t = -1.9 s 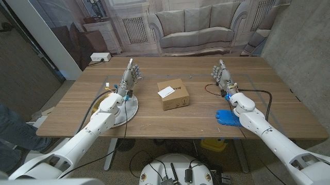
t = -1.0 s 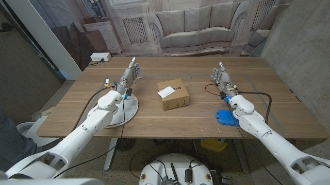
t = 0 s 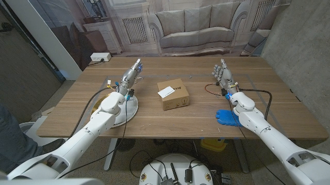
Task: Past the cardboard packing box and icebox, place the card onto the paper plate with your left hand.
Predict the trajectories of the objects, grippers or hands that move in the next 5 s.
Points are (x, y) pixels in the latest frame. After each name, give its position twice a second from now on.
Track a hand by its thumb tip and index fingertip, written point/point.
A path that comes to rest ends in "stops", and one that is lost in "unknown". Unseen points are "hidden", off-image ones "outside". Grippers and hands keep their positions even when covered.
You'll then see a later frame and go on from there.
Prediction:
left hand: (140, 59)/(141, 64) (141, 61)/(141, 64) (142, 64)/(141, 65) (143, 66)/(141, 65) (142, 69)/(140, 66) (143, 72)/(139, 67) (143, 76)/(137, 69) (143, 77)/(137, 69) (145, 80)/(137, 70) (146, 83)/(138, 70) (147, 85)/(139, 71)

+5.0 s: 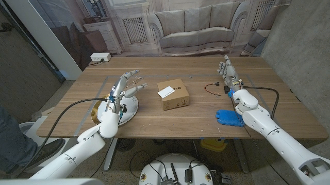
left hand: (147, 85)/(139, 71) (147, 88)/(140, 73) (146, 90)/(141, 76) (146, 92)/(143, 78) (147, 93)/(145, 78) (148, 94)/(147, 79) (149, 97)/(150, 81) (150, 98)/(153, 82) (151, 97)/(154, 81) (153, 96)/(157, 80) (156, 96)/(160, 81)
right hand: (226, 55)/(221, 63) (227, 55)/(222, 62) (229, 54)/(223, 61) (230, 53)/(224, 60) (230, 52)/(224, 59) (231, 51)/(225, 58) (233, 51)/(226, 58) (235, 50)/(228, 57) (238, 50)/(231, 57) (240, 50)/(232, 56) (242, 50)/(234, 56)

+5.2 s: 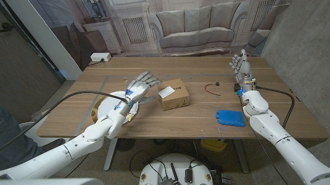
left hand: (157, 96)/(161, 82) (155, 97)/(161, 83) (155, 97)/(161, 83) (157, 97)/(163, 83) (159, 97)/(165, 84) (161, 98)/(167, 86) (161, 98)/(167, 87) (162, 98)/(167, 89) (162, 97)/(167, 90) (162, 97)/(167, 92) (162, 98)/(167, 94)
right hand: (243, 49)/(235, 55) (251, 46)/(242, 53) (259, 43)/(251, 50) stops

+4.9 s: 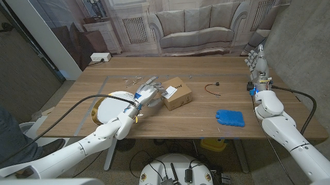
white card: (169, 92) (169, 93) (169, 93) (169, 92) (169, 92) (168, 91) (167, 89) (166, 88) (166, 86) (165, 84) (165, 83)
left hand: (162, 98)/(167, 94) (162, 98)/(167, 94) (162, 97)/(167, 94) (162, 97)/(166, 94) (161, 96)/(165, 93) (161, 94)/(164, 92) (161, 92)/(164, 90) (160, 90)/(163, 88) (159, 87)/(162, 85) (159, 85)/(162, 83) (158, 84)/(161, 82)
right hand: (261, 45)/(252, 51) (261, 45)/(252, 51) (261, 44)/(252, 51) (261, 43)/(252, 50) (261, 43)/(251, 50) (262, 43)/(252, 50) (263, 44)/(253, 50) (265, 44)/(254, 50) (266, 44)/(255, 50) (267, 45)/(256, 51) (269, 46)/(258, 51)

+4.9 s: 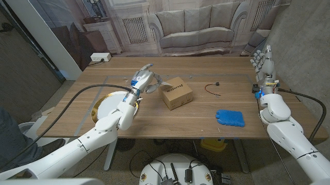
white card: (165, 83) (163, 84) (160, 85) (155, 86) (150, 86) (145, 87) (140, 88) (136, 89) (131, 90) (127, 92) (122, 94)
left hand: (159, 84)/(161, 82) (156, 84)/(158, 82) (154, 85)/(155, 83) (149, 86)/(151, 84) (145, 87)/(146, 85) (141, 88)/(142, 86) (137, 89)/(138, 87) (133, 90)/(134, 88) (129, 91)/(130, 89) (124, 93)/(125, 91) (120, 94)/(121, 92)

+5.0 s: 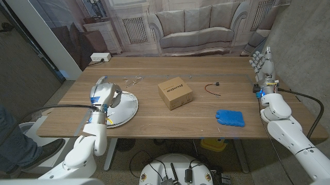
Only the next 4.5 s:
white card: (122, 94) (118, 96) (115, 98) (113, 100) (114, 100) (116, 102) (117, 104) stops
left hand: (120, 94)/(121, 92) (116, 96)/(117, 94) (113, 99)/(113, 97) (111, 100)/(111, 98) (112, 101)/(113, 99) (114, 101)/(115, 99) (115, 102)/(116, 100) stops
right hand: (269, 47)/(257, 52) (268, 47)/(257, 53) (268, 47)/(256, 53) (267, 47)/(255, 52) (266, 46)/(255, 52) (265, 45)/(254, 52) (264, 45)/(253, 52) (262, 45)/(252, 52) stops

